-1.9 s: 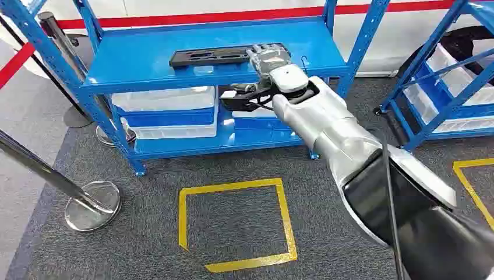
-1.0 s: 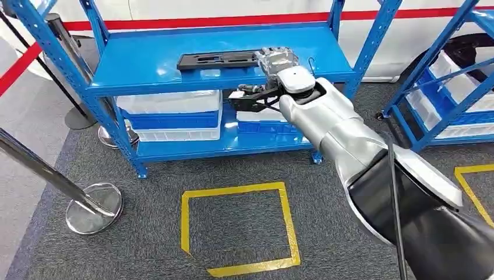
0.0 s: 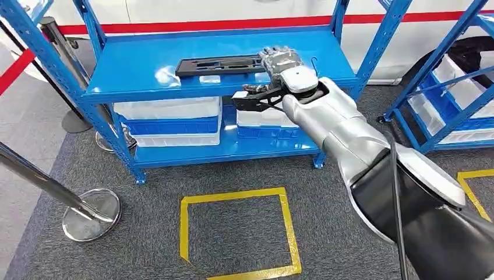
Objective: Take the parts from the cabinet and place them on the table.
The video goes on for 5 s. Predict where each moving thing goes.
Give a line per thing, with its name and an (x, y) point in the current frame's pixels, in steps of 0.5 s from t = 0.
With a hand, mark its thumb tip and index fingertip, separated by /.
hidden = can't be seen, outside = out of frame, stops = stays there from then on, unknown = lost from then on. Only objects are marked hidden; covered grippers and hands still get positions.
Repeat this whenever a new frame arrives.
black license plate holder: (238, 65) (231, 66) (239, 66) (237, 67) (235, 71) (237, 78) (239, 85) (239, 90) (240, 93) (237, 97) (243, 100)
right robot hand: (244, 87)/(260, 53) (251, 86)/(266, 53) (249, 88)/(265, 54) (251, 88)/(267, 54) (253, 89)/(269, 55) (255, 89)/(270, 56) (254, 89)/(269, 56) (255, 89)/(271, 56) (254, 92)/(270, 59) (255, 99)/(270, 67) (254, 108)/(267, 76)

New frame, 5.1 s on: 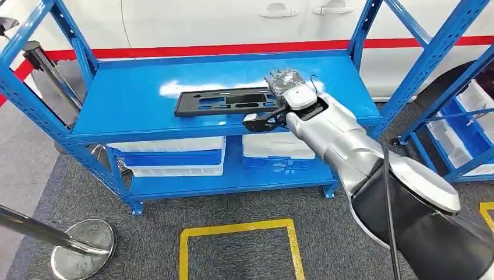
black license plate holder: (245, 101) (235, 104) (240, 106) (238, 110) (242, 114) (237, 118) (235, 121) (233, 124) (245, 127) (235, 131) (244, 115)
right robot hand: (253, 110)/(266, 77) (257, 116)/(267, 86) (256, 112)/(268, 82) (259, 116)/(271, 86) (259, 124)/(269, 93) (261, 127)/(271, 97) (265, 131)/(272, 105) (269, 135)/(273, 114) (272, 141)/(270, 122) (276, 142)/(272, 126) (281, 119)/(278, 104)

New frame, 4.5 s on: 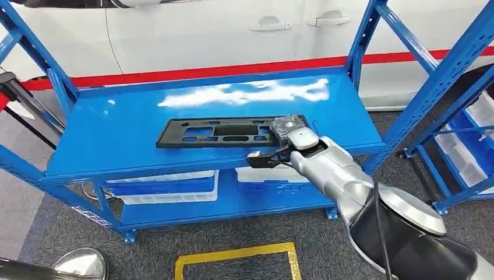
black license plate holder: (235, 131) (244, 115) (253, 98) (257, 80) (259, 48) (270, 38) (278, 34) (283, 34) (287, 36) (279, 37) (283, 39)
right robot hand: (276, 142)/(272, 126) (281, 119)/(278, 104) (286, 97)/(283, 81) (289, 71)/(283, 57) (296, 38)/(289, 22) (311, 29)/(304, 14) (326, 25)/(318, 9) (328, 29)/(319, 14) (331, 31)/(323, 15) (329, 33)/(320, 18) (332, 36)/(323, 21)

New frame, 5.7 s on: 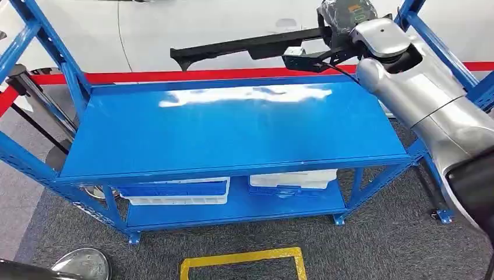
black license plate holder: (283, 41) (280, 44) (277, 47) (274, 50) (272, 51) (272, 53) (274, 54) (273, 58) (274, 41) (281, 27) (285, 24)
right robot hand: (330, 39)/(322, 23) (328, 39)/(319, 24) (325, 40)/(316, 25) (323, 41)/(313, 26) (319, 43)/(310, 28) (318, 45)/(309, 29) (320, 46)/(310, 31) (319, 50)/(309, 35) (327, 39)/(319, 24) (338, 31)/(331, 14) (344, 27)/(337, 11)

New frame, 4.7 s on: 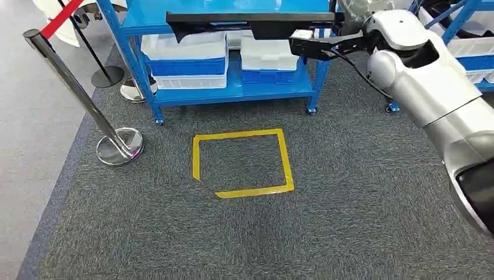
black license plate holder: (284, 23) (285, 24) (291, 23) (288, 17) (285, 12) (286, 8) (293, 5) (296, 4) (299, 2) (307, 2) hidden
right robot hand: (343, 28)/(336, 12) (345, 27)/(338, 11) (350, 25)/(343, 9) (349, 17)/(342, 4) (349, 12)/(342, 1) (351, 8)/(344, 0) (358, 5)/(351, 0) (363, 3)/(356, 0) outside outside outside

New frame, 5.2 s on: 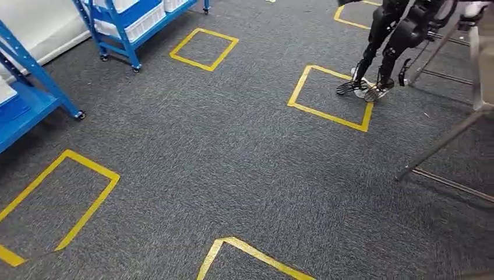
black license plate holder: hidden hidden (401, 1) (404, 2) (431, 4) (428, 13) (404, 27) (390, 38) (376, 48) (388, 48) (418, 40)

